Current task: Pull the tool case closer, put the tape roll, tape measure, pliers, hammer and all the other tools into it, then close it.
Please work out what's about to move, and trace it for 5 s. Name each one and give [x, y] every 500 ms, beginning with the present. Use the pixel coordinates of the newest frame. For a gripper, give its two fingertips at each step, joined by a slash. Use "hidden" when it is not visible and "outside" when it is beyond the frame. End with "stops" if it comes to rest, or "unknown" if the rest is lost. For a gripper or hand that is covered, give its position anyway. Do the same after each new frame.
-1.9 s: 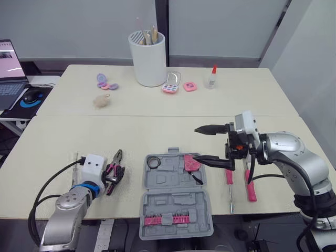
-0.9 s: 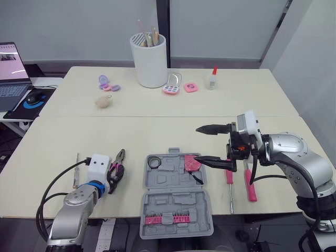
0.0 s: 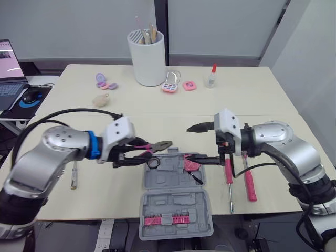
pink and black pliers: [144, 149] [167, 156] [167, 157] [168, 161] [168, 165] [171, 176] [172, 176] [169, 178] stops
left gripper: [149, 143]/[150, 159] [172, 148]/[173, 163] [172, 149]/[172, 164] [172, 153]/[172, 168] [150, 150]/[152, 177] [127, 164]/[127, 196] [125, 163]/[126, 195] [127, 165]/[128, 197] [127, 164]/[128, 196] [128, 164]/[129, 195] [129, 163]/[131, 194]
right gripper: [186, 130]/[185, 157] [180, 139]/[178, 164] [177, 145]/[176, 168] [176, 153]/[175, 166] [180, 159]/[179, 169] [181, 169]/[181, 179] [181, 171]/[181, 179] [178, 172]/[178, 179] [176, 173]/[176, 179] [174, 173]/[174, 178] [171, 173]/[171, 177]

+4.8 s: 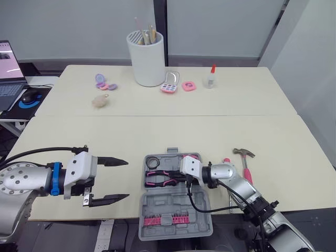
pink and black pliers: [169, 178] [169, 178] [169, 178] [169, 178] [169, 178] [169, 178] [169, 178] [169, 178] [169, 177] [170, 165] [171, 154]
grey tool case: [176, 195] [176, 195] [176, 195] [176, 195] [176, 195] [176, 195] [176, 195] [176, 195] [176, 193] [175, 181] [177, 167]
black tape roll: [154, 162] [154, 162] [154, 162] [154, 162] [154, 162] [154, 162] [154, 162] [154, 162] [154, 161] [156, 151] [157, 141]
pink tape measure: [192, 163] [192, 163] [192, 163] [192, 163] [192, 163] [192, 163] [192, 163] [192, 163] [192, 161] [192, 153] [191, 142]
left gripper: [129, 163]/[130, 195] [127, 161]/[130, 191] [71, 152]/[83, 172] [19, 155]/[38, 172] [5, 161]/[24, 176] [48, 167]/[61, 183] [109, 181]/[114, 189] [137, 188]/[139, 190] [146, 187]/[148, 189] [148, 174]/[150, 175] [151, 162]/[153, 163]
right gripper: [172, 174]/[172, 178] [173, 171]/[173, 175] [231, 143]/[227, 160] [274, 138]/[268, 159] [284, 144]/[278, 164] [267, 149]/[264, 168] [232, 169]/[231, 177] [210, 183]/[209, 185] [201, 185]/[200, 186] [200, 174]/[199, 175] [200, 160]/[199, 162]

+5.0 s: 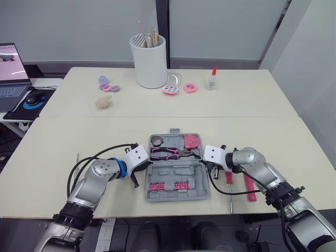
left gripper: [151, 162]/[153, 163] [152, 161]/[154, 163] [152, 160]/[154, 161] [151, 160]/[153, 161] [106, 157]/[113, 160] [49, 153]/[64, 159] [4, 151]/[24, 159] [7, 154]/[27, 163] [10, 166]/[31, 174] [15, 212]/[41, 216] [19, 190]/[47, 191]
right gripper: [200, 160]/[199, 162] [200, 160]/[199, 161] [201, 160]/[200, 161] [201, 160]/[200, 162] [229, 153]/[225, 159] [265, 143]/[258, 155] [292, 134]/[283, 151] [289, 131]/[279, 148] [268, 124]/[260, 144] [176, 105]/[178, 139] [172, 110]/[176, 145]

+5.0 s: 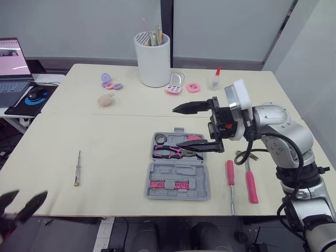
clear tester screwdriver: [75, 172] [75, 172] [75, 172] [75, 170] [104, 157] [134, 145] [156, 153] [170, 163] [171, 165] stops
left gripper: [19, 190]/[47, 191] [56, 174]/[81, 174] [64, 167]/[88, 167] [74, 168]/[77, 168] [105, 155]/[107, 158] [136, 143]/[137, 147] [157, 152]/[158, 155] [169, 161]/[170, 164] [171, 164]/[172, 167] [172, 165]/[173, 170] [174, 163]/[174, 170]
right gripper: [172, 110]/[176, 145] [177, 103]/[176, 136] [179, 103]/[177, 135] [181, 102]/[178, 133] [193, 112]/[190, 142] [204, 122]/[201, 150] [209, 132]/[205, 160] [211, 140]/[207, 167] stops

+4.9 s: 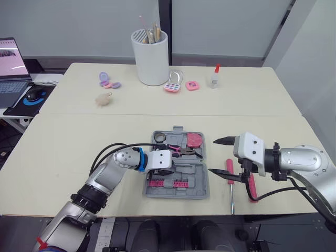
left gripper: [174, 163]/[174, 172] [174, 163]/[174, 166] [174, 164]/[174, 166] [175, 164]/[175, 167] [110, 156]/[119, 163] [48, 148]/[66, 160] [46, 147]/[64, 159] [47, 145]/[66, 157] [78, 140]/[93, 157] [120, 134]/[129, 158] [163, 128]/[166, 159]
right gripper: [213, 142]/[208, 170] [212, 141]/[207, 168] [212, 141]/[208, 168] [214, 142]/[209, 168] [249, 140]/[242, 162] [281, 138]/[272, 156] [279, 139]/[271, 157] [280, 142]/[271, 160] [278, 145]/[268, 162] [275, 150]/[263, 165] [272, 154]/[259, 168]

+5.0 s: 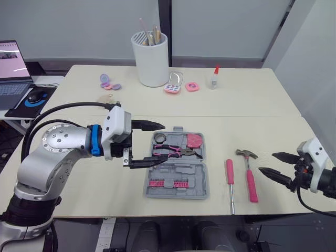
pink-handled hammer: [248, 174] [251, 174] [254, 175] [256, 175] [253, 174] stops
left gripper: [165, 128]/[168, 159] [168, 129]/[172, 161] [171, 131]/[175, 163] [174, 133]/[179, 164] [175, 135]/[181, 166] [177, 136]/[182, 167] [180, 137]/[185, 168] [183, 138]/[188, 169] [184, 139]/[190, 171] [185, 141]/[192, 172] [185, 142]/[193, 173]
right gripper: [271, 154]/[258, 168] [264, 156]/[257, 165] [256, 158]/[256, 162] [249, 160]/[255, 159] [250, 159]/[255, 159] [251, 160]/[257, 160] [253, 153]/[258, 161] [255, 145]/[258, 162] [255, 142]/[258, 162] [253, 149]/[257, 162] [252, 156]/[256, 162]

